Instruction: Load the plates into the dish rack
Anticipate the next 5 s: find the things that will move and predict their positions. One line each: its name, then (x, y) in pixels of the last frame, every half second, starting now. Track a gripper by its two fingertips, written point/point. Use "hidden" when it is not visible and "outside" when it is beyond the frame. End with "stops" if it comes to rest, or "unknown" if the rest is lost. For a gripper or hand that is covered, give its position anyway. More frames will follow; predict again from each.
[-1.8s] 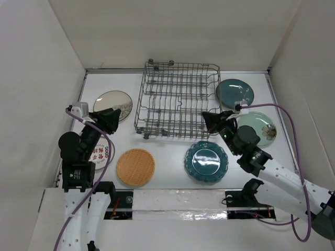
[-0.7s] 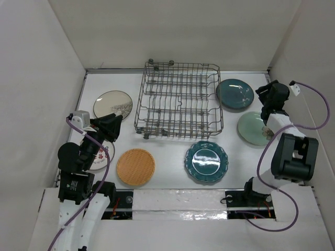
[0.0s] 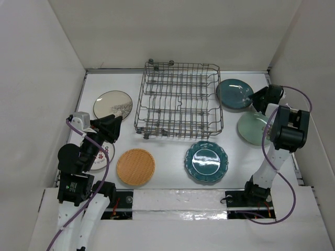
dark teal smooth plate: (235, 94) (233, 91) (242, 92) (232, 77) hidden hidden (208, 89) stops
robot's right gripper: (249, 96)/(253, 103) (246, 98)/(247, 100) (253, 97)/(253, 97) (252, 81)/(252, 81) (220, 73)/(221, 73) (221, 78)/(221, 78) (218, 83)/(218, 83) (220, 80)/(220, 80) (206, 84)/(210, 83) (207, 77)/(222, 79) (247, 100)/(247, 100)

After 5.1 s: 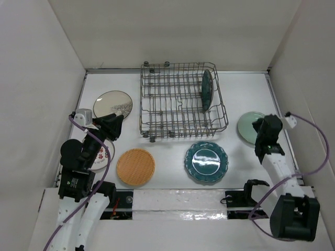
light green flower plate: (257, 129) (257, 129) (255, 125) (250, 117) (230, 72) (197, 73) (192, 77) (197, 80) (199, 86) (201, 89) (202, 90)
robot's right gripper: (260, 118)/(260, 118) (269, 137)/(271, 150) (263, 133)/(263, 138) (261, 129)/(261, 129) (253, 83)/(253, 83) (204, 67)/(204, 67) (203, 74)/(203, 74) (207, 76)/(207, 76) (206, 83)/(206, 83) (203, 86)/(209, 85) (203, 82)/(217, 82)

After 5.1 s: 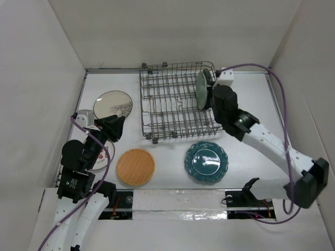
orange woven plate: (136, 167) (136, 167) (134, 168) (138, 159) (167, 119) (197, 80) hidden hidden hidden (198, 92) (198, 92)
robot's right gripper: (208, 90)/(210, 90) (162, 163)/(170, 158) (151, 167)/(158, 165) (148, 165)/(148, 165) (177, 114)/(177, 114) (203, 82)/(203, 82) (200, 85)/(200, 85) (198, 93)/(198, 93) (194, 91)/(206, 91) (222, 118)/(222, 118) (215, 144)/(227, 151)

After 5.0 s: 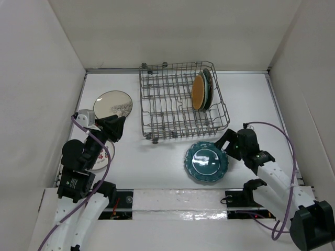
teal scalloped plate: (206, 162) (201, 162) (180, 169) (170, 171) (167, 166) (176, 130) (186, 95) (192, 83) (192, 90) stops
robot's right gripper: (215, 144)/(227, 151) (206, 147)/(218, 152) (192, 163)/(197, 164) (183, 165)/(183, 165) (182, 166)/(182, 166) (184, 129)/(185, 129) (196, 80)/(197, 81) (201, 75)/(202, 75) (196, 82)/(196, 82) (189, 83)/(200, 83) (190, 87)/(190, 87)

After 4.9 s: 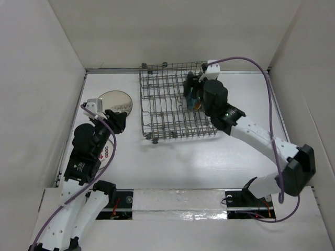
cream plate with tree pattern: (113, 107) (113, 107) (113, 107) (113, 107) (114, 105) (114, 106) (117, 104) (125, 101) (132, 99) (147, 92) (162, 84)
robot's left gripper: (120, 112)/(126, 112) (124, 110)/(126, 109) (98, 119)/(102, 109) (103, 125)/(105, 116) (105, 120)/(106, 113) (107, 117)/(107, 116) (98, 111)/(98, 110) (102, 107)/(102, 106) (116, 111)/(116, 111) (121, 117)/(121, 117) (119, 112)/(122, 110)
robot's right gripper: (186, 81)/(198, 80) (192, 112)/(192, 112) (188, 123)/(188, 123) (187, 124)/(187, 124) (188, 124)/(188, 124) (190, 123)/(190, 123) (184, 124)/(188, 122) (156, 113)/(169, 108) (146, 104)/(160, 100) (150, 102)/(150, 102) (165, 93)/(165, 93)

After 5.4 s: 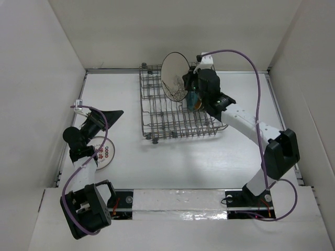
cream plate with tree pattern: (175, 77) (183, 84) (183, 88) (182, 92) stops
robot's left gripper: (119, 113)/(122, 110) (121, 115)/(123, 112) (120, 115)/(123, 112) (117, 108)/(120, 107) (115, 103)/(116, 102) (116, 97)/(120, 98) (110, 104)/(120, 107) (107, 106)/(121, 108) (106, 108)/(121, 109) (105, 109)/(119, 110) (99, 111)/(111, 111)
robot's right gripper: (184, 76)/(184, 76) (189, 83)/(190, 83) (187, 89)/(187, 89) (181, 90)/(189, 90) (180, 82)/(183, 82) (134, 120)/(134, 120) (109, 140)/(118, 134) (110, 150)/(120, 143) (108, 152)/(115, 148) (109, 147)/(109, 147) (112, 136)/(112, 136)

